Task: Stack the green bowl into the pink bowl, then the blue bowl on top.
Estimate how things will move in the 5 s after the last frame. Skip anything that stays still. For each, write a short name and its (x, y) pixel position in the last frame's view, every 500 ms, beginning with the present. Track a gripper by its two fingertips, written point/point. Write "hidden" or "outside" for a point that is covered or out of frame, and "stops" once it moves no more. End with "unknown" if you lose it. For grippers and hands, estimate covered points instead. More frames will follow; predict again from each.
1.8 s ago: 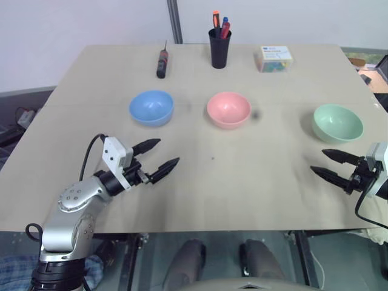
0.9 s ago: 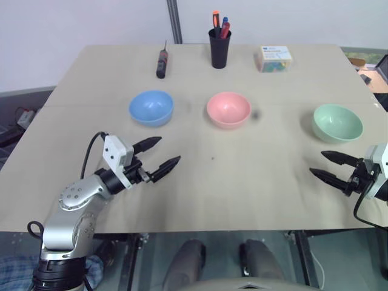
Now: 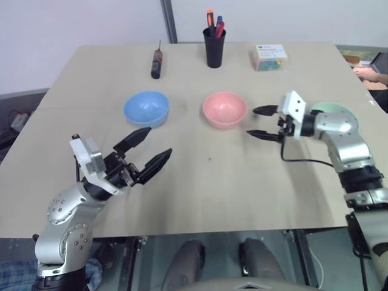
pink bowl: (225, 110) (223, 110) (222, 109) (226, 120) (229, 135) (232, 139) stops
green bowl: (333, 122) (333, 122) (332, 121) (332, 121) (333, 121) (334, 121) (334, 121) (315, 111) (288, 96) (252, 104) (234, 130)
left gripper: (151, 127)/(172, 149) (144, 130)/(167, 150) (137, 131)/(162, 150) (143, 125)/(167, 146) (151, 121)/(174, 143) (165, 118)/(185, 142) (190, 112)/(205, 138) (191, 113)/(206, 139) (182, 118)/(197, 143) (169, 124)/(184, 148) (163, 124)/(180, 146)
right gripper: (253, 110)/(246, 132) (233, 115)/(229, 129) (216, 120)/(214, 127) (220, 127)/(219, 143) (224, 135)/(225, 162) (253, 131)/(249, 158) (311, 123)/(293, 139) (312, 115)/(293, 127) (285, 108)/(269, 118) (250, 121)/(240, 130) (232, 116)/(225, 136)

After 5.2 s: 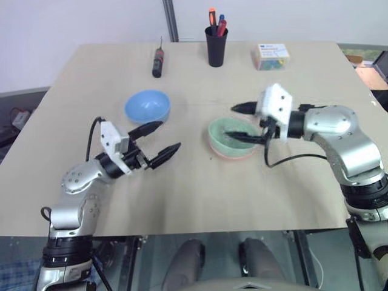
blue bowl: (148, 108) (145, 109) (146, 108) (150, 108) (156, 107) (156, 109) (154, 109) (159, 110) (204, 102) (238, 129) (235, 132)
left gripper: (164, 122)/(181, 143) (151, 110)/(172, 127) (149, 114)/(172, 130) (162, 112)/(176, 122) (176, 107)/(181, 113) (174, 113)/(179, 119) (172, 114)/(180, 124) (175, 119)/(179, 122) (213, 118)/(217, 124) (238, 148)/(241, 156) (244, 124)/(242, 154)
right gripper: (230, 109)/(224, 133) (276, 87)/(266, 110) (289, 89)/(276, 112) (292, 88)/(278, 111) (293, 88)/(279, 111) (295, 87)/(281, 110) (295, 89)/(281, 112) (296, 89)/(283, 112) (296, 96)/(283, 118) (301, 99)/(287, 121) (303, 98)/(288, 120)

